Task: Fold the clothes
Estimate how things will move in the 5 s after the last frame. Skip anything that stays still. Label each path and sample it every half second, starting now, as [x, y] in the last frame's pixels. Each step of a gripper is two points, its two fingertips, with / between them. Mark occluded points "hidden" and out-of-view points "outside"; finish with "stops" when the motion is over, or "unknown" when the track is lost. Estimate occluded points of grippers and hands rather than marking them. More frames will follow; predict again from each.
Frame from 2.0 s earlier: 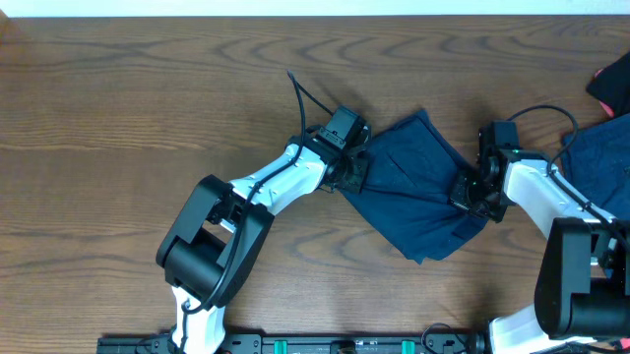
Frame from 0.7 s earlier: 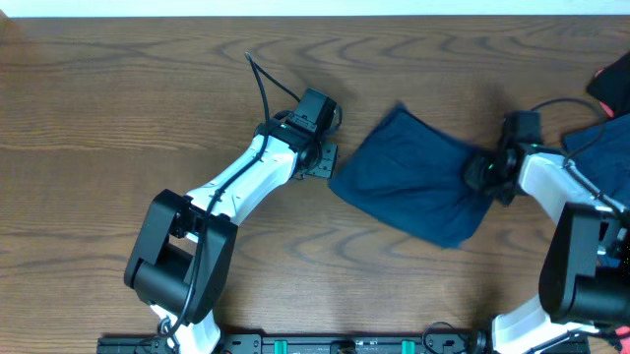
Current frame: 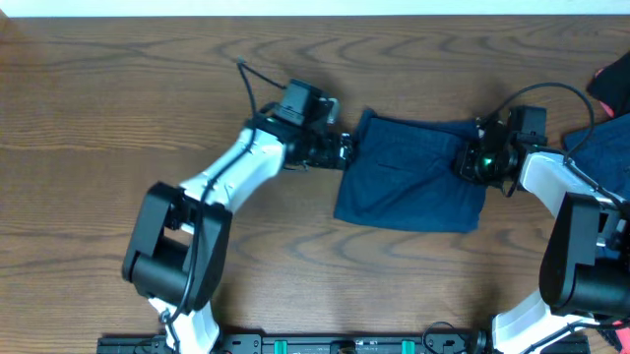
folded navy shorts: [411, 173] [408, 176] [408, 176] [403, 177] [302, 112] [189, 106] [175, 106] [184, 103] [190, 109] [188, 118] [187, 113]
robot's left gripper: [317, 150]/[353, 154] [328, 166]/[357, 166] [350, 175]/[378, 179] [366, 185]/[368, 185] [290, 112]/[291, 112] [153, 129]/[153, 128] [153, 153]/[153, 152] [184, 127]/[184, 126] [175, 167]/[178, 154] [133, 148]/[137, 143] [205, 140]/[206, 139]
robot's right gripper: [452, 165]/[452, 165] [442, 169]/[442, 169] [426, 191]/[426, 191] [423, 190]/[423, 190] [432, 150]/[434, 150] [436, 152]/[439, 152] stops

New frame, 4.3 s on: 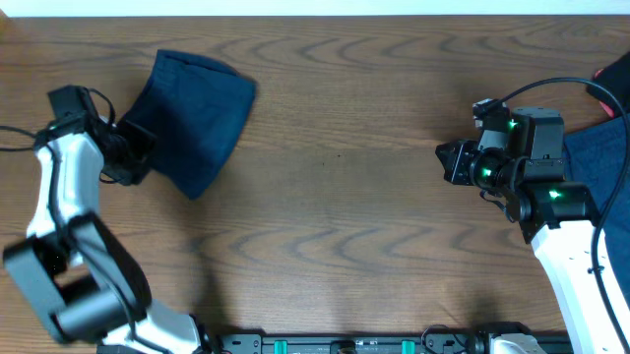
folded navy shorts: [189, 120] [188, 115] [186, 110] stops
robot's left gripper: [145, 164]/[158, 143] [168, 129]/[169, 129] [219, 127]/[220, 127] [219, 113]/[220, 113] [182, 106]/[188, 104] [183, 127]/[192, 125] [138, 112]/[190, 105] [124, 148]/[187, 142] stops
robot's right gripper: [438, 150]/[441, 150] [438, 150]/[441, 150] [438, 151]/[440, 152] [438, 154]/[440, 154] [438, 155]/[440, 156] [438, 162]/[439, 163] [435, 134]/[468, 135] [440, 131]/[494, 116] [440, 139]/[493, 124] [449, 150]/[506, 133] [440, 210]/[492, 195]

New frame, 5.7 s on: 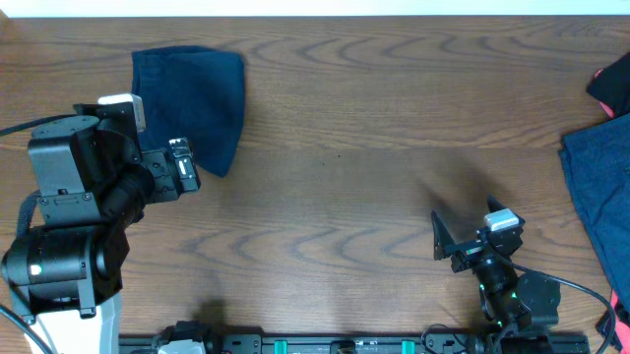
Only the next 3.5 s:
robot's left gripper: [124, 148]/[187, 142] [124, 148]/[187, 142] [124, 148]/[187, 142] [125, 147]/[188, 143] [146, 202]/[204, 198] [164, 203]/[216, 200] stops

